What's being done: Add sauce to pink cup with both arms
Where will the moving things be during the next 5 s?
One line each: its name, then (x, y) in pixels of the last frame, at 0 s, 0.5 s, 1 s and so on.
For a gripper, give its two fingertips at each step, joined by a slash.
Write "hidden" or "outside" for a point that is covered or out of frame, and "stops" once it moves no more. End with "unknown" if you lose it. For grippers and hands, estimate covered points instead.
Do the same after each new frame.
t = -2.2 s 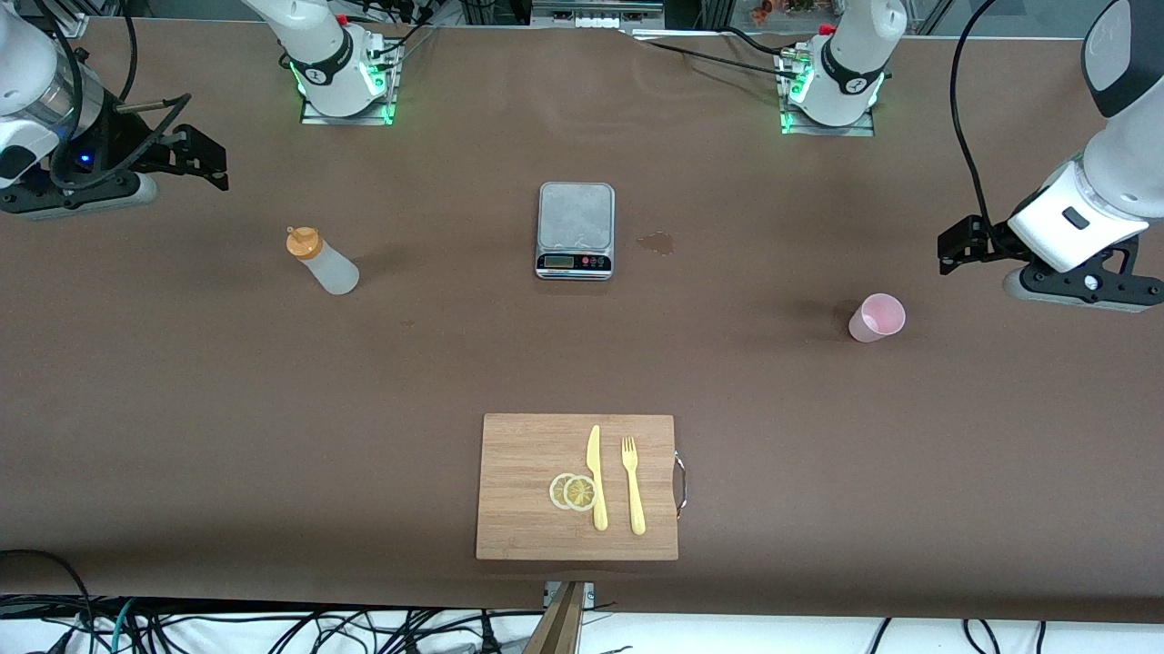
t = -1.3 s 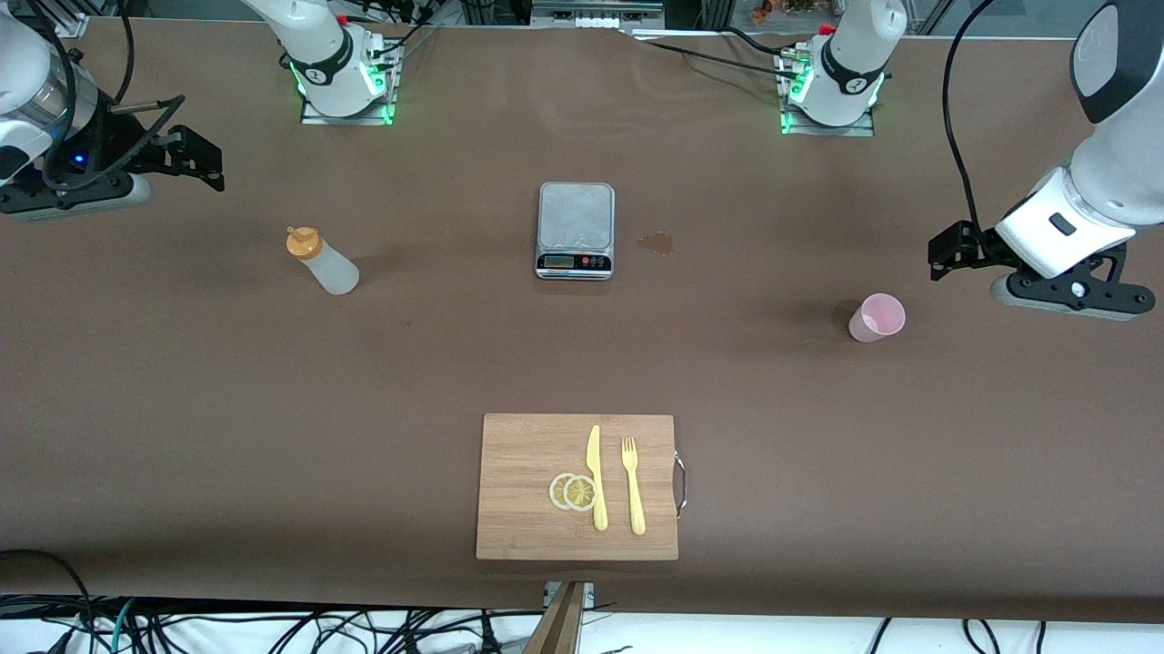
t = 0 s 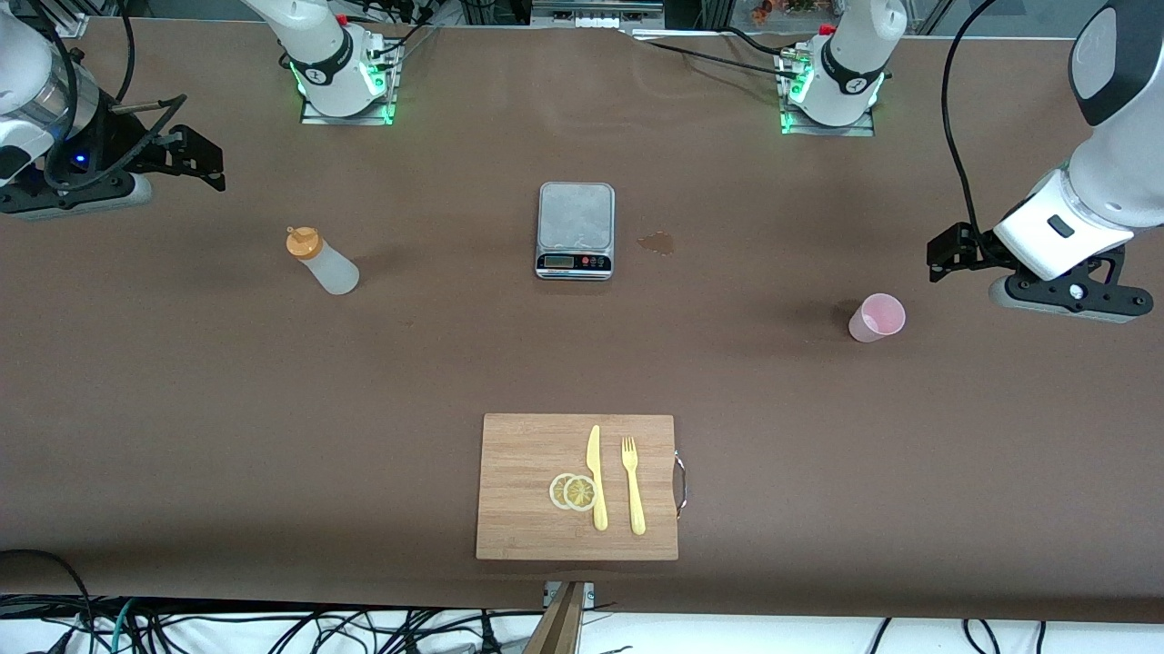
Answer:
pink cup: (877, 318) (877, 318) (877, 318) (877, 318) (877, 318) (877, 318) (877, 318) (877, 318) (877, 317) (873, 309) (836, 290)
robot's left gripper: (935, 274)/(1008, 284) (933, 276)/(1006, 286) (932, 276)/(1006, 286) (926, 278)/(996, 289) (910, 303)/(973, 311) (925, 314)/(981, 323) (900, 303)/(949, 315) (883, 307)/(930, 319) (890, 313)/(913, 319) (900, 317)/(902, 317) (868, 293)/(869, 293)

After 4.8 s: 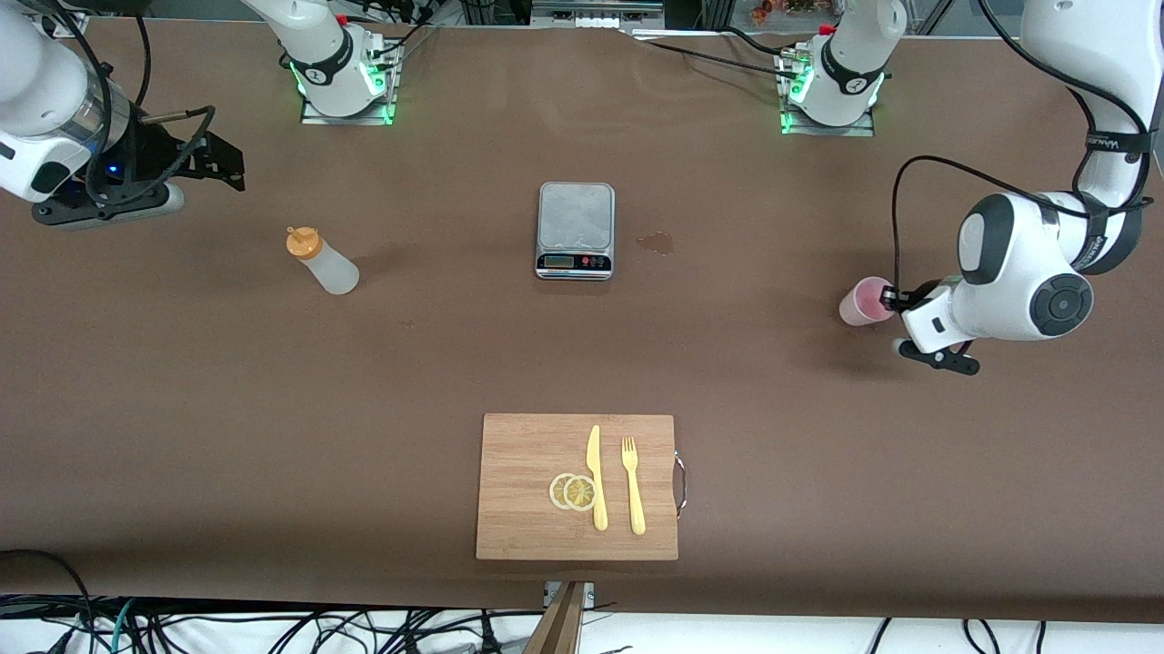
pink cup: (868, 302) (785, 272) (664, 227) (587, 202) stops
robot's left gripper: (890, 303)/(891, 304) (802, 270)/(804, 270) (655, 216)/(657, 216) (601, 195)/(603, 195) (596, 201)/(603, 200) (587, 199)/(630, 192) (635, 238)/(694, 226) (711, 277)/(773, 275) (849, 276)/(919, 284) (937, 234)/(1009, 243) (947, 235)/(1016, 243)
robot's right gripper: (168, 198)/(238, 186) (170, 200)/(240, 188) (172, 202)/(242, 190) (172, 202)/(242, 190) (172, 202)/(242, 190) (172, 202)/(242, 190) (173, 203)/(242, 189) (184, 199)/(250, 177) (190, 209)/(245, 168) (195, 226)/(223, 171) (212, 249)/(214, 191)

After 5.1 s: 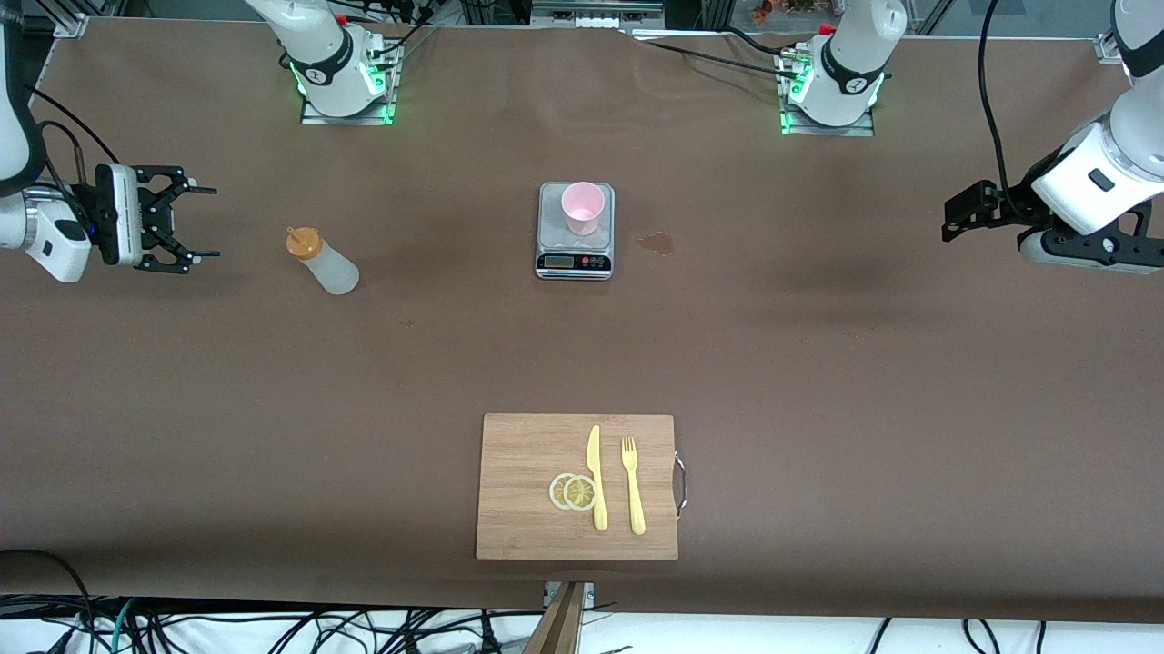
sauce bottle with orange cap: (324, 262) (324, 262) (324, 262) (324, 262) (324, 262) (324, 262) (327, 262) (325, 268) (331, 275) (366, 276) (410, 266)
robot's left gripper: (947, 234)/(1016, 242) (946, 231)/(1015, 239) (942, 228)/(1011, 237) (941, 226)/(1010, 235) (939, 225)/(1007, 235) (936, 225)/(1005, 234) (935, 224)/(1003, 234) (931, 223)/(1000, 234) (931, 223)/(1000, 234) (928, 208)/(999, 217) (928, 208)/(998, 217)
robot's right gripper: (216, 251)/(214, 194) (240, 264)/(231, 213) (291, 280)/(282, 235) (311, 288)/(304, 244) (335, 294)/(329, 250) (345, 292)/(337, 250) (351, 281)/(342, 240) (353, 270)/(350, 254) (352, 285)/(348, 268) (389, 286)/(386, 272) (431, 273)/(430, 259)

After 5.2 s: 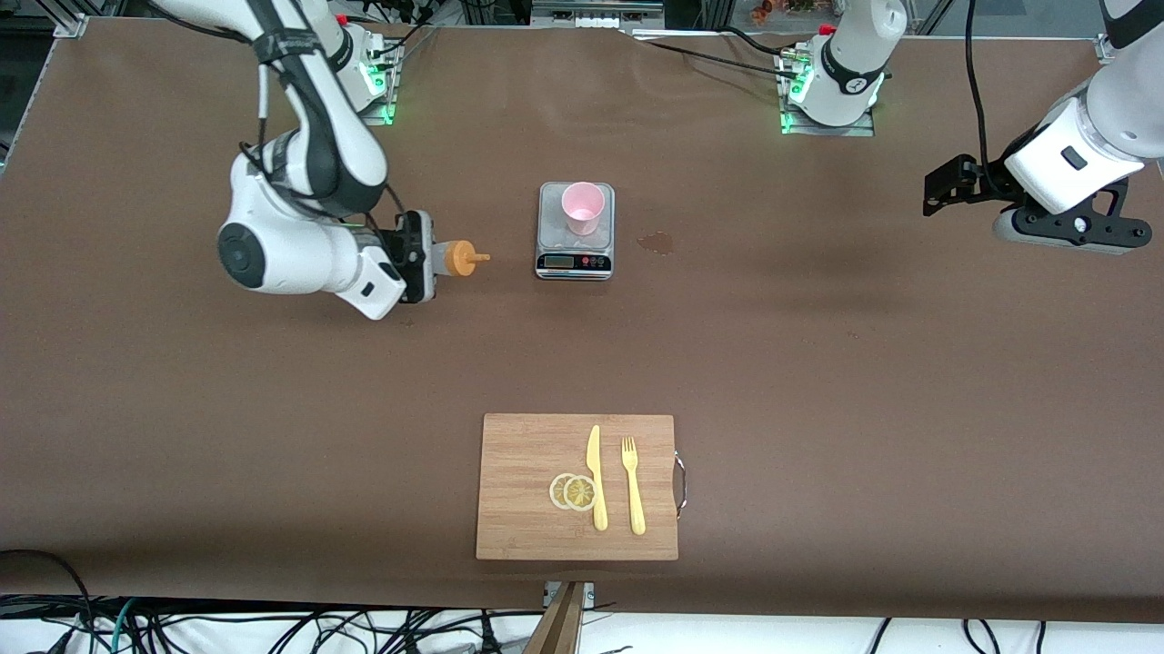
sauce bottle with orange cap: (426, 262) (461, 240) (487, 223) (502, 211) (513, 203) (516, 198) (511, 200) (503, 209) (496, 217) (467, 226) (411, 238)
robot's right gripper: (442, 268)/(442, 253) (460, 252)/(462, 237) (483, 239)/(486, 225) (498, 228)/(501, 215) (507, 220)/(510, 207) (510, 215)/(513, 202) (504, 213)/(506, 200) (498, 214)/(501, 201) (492, 220)/(496, 207) (474, 237)/(477, 222) (421, 246)/(419, 231)

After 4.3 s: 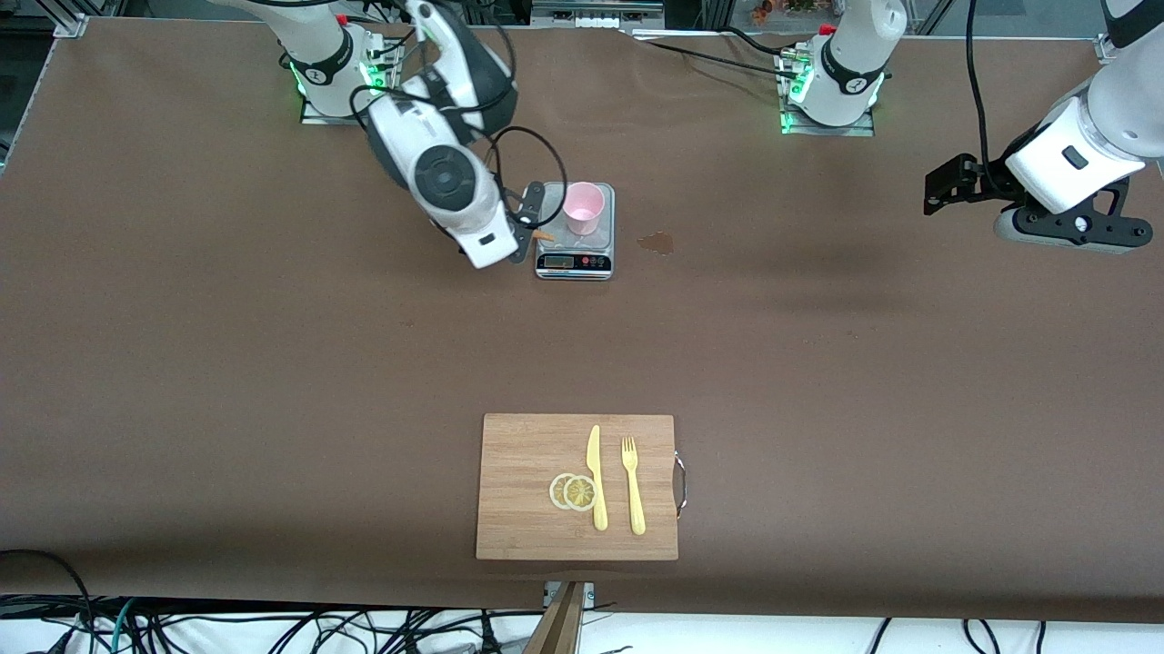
sauce bottle with orange cap: (491, 222) (435, 233) (379, 244) (337, 255) (339, 267) (340, 276) stops
robot's right gripper: (484, 230)/(488, 216) (446, 246)/(446, 231) (385, 244)/(381, 229) (369, 253)/(363, 241) (364, 261)/(358, 251) (367, 271)/(360, 259) (356, 288)/(334, 249) (318, 296)/(292, 258) (245, 293)/(217, 248) (184, 263)/(167, 203) (166, 230)/(168, 163)

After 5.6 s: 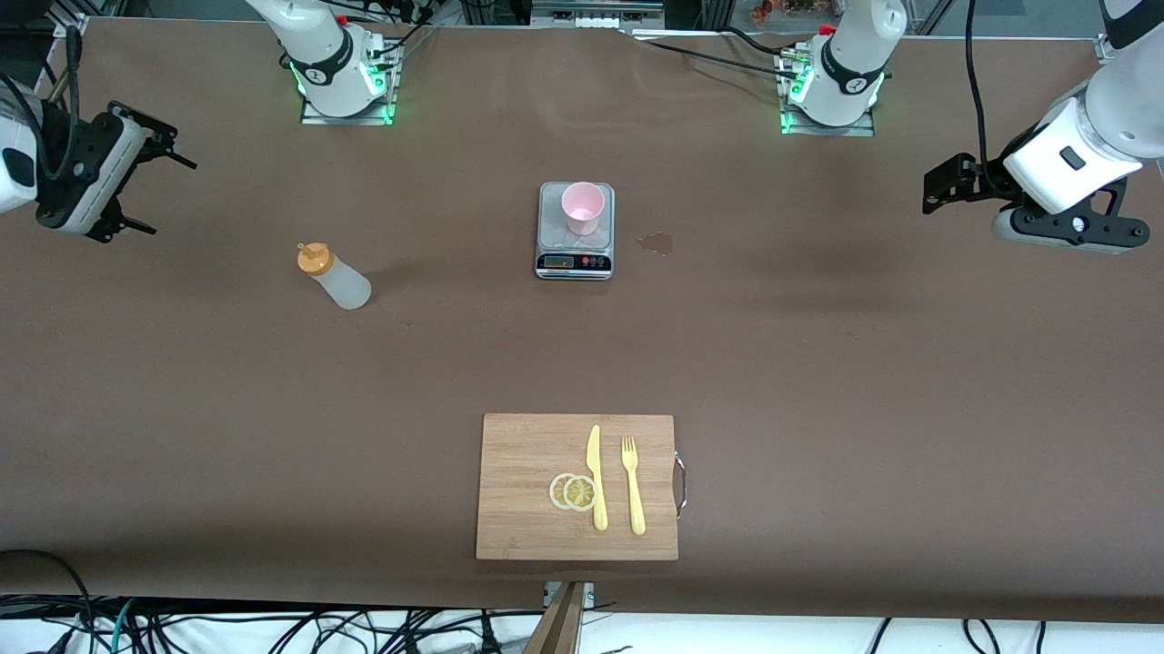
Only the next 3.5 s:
robot's right gripper: (153, 228)/(189, 168) (130, 217)/(193, 183) (130, 195)/(199, 182) (126, 199)/(196, 188) stops

